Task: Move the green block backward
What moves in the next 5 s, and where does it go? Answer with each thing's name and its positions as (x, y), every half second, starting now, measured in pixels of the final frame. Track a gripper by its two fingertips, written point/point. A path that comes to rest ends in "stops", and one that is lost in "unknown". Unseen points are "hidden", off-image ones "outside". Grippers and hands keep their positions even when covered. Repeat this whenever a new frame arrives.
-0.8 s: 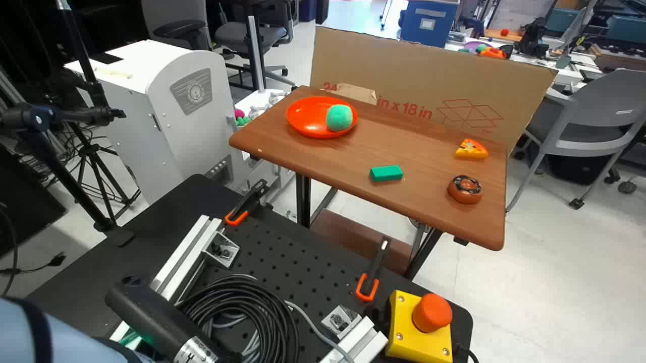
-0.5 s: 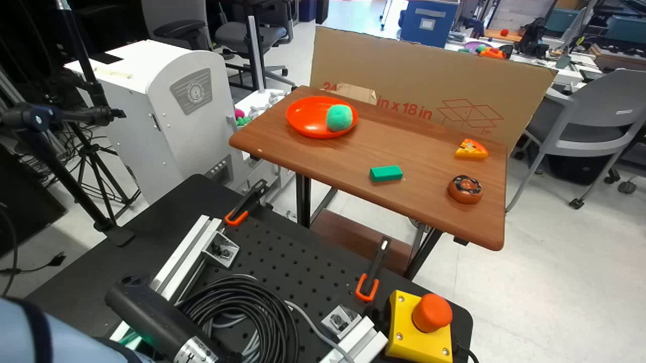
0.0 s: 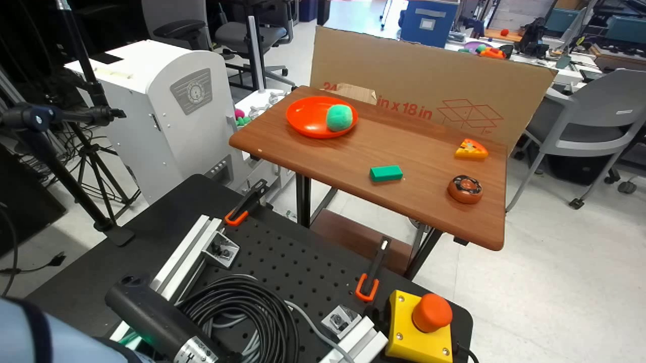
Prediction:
green block: (386, 173) (386, 173) (386, 173) (386, 173) (386, 173) (386, 173) (387, 170) (394, 147) (400, 127) (404, 125) (407, 124)
gripper: (321, 22)/(255, 6) (377, 55)/(315, 47) (418, 100)/(364, 96) (423, 138)/(376, 135) (418, 168)/(373, 169) (415, 174)/(373, 177) (404, 172)/(364, 176) (400, 169)/(372, 172) (416, 120)/(387, 121) (428, 93)/(401, 91) (426, 120)/(402, 115)

